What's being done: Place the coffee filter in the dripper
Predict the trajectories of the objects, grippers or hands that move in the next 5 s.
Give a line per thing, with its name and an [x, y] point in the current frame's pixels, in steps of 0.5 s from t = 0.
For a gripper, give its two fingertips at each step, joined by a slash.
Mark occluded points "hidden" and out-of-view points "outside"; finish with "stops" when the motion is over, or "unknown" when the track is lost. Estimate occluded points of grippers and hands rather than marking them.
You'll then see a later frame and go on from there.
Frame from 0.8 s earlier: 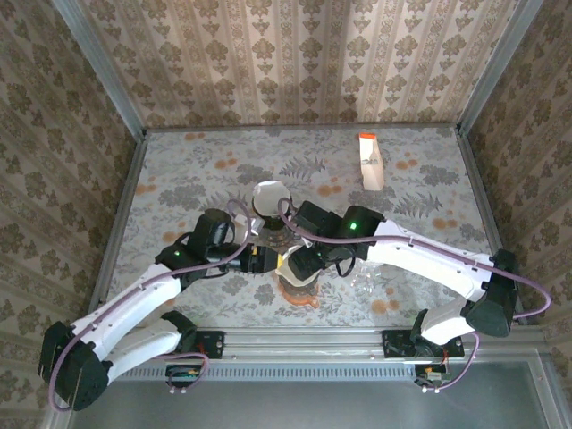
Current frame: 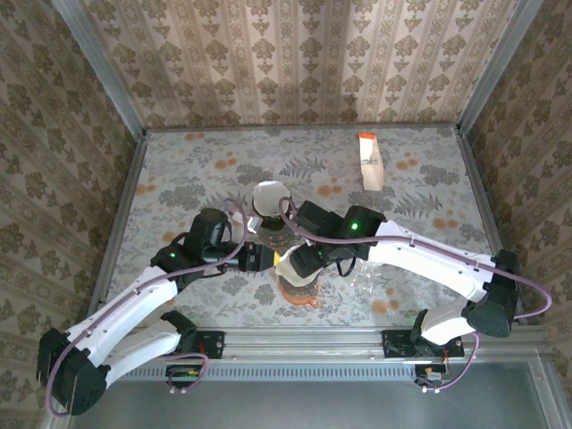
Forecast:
robot's left gripper: [273, 258]/[279, 259] [261, 253]/[279, 255] [230, 228]/[253, 228] [172, 195]/[205, 187] [155, 213]/[185, 203] [169, 205]/[200, 202] [170, 204]/[200, 201] [166, 203]/[198, 200] stops
robot's right gripper: [301, 264]/[323, 249] [307, 247]/[332, 232] [324, 218]/[359, 204] [361, 202]/[401, 198] [376, 205]/[415, 205] [377, 203]/[416, 204] [375, 204]/[414, 205] [386, 199]/[425, 204] [405, 195]/[439, 203] [391, 198]/[423, 202] [389, 196]/[421, 199]

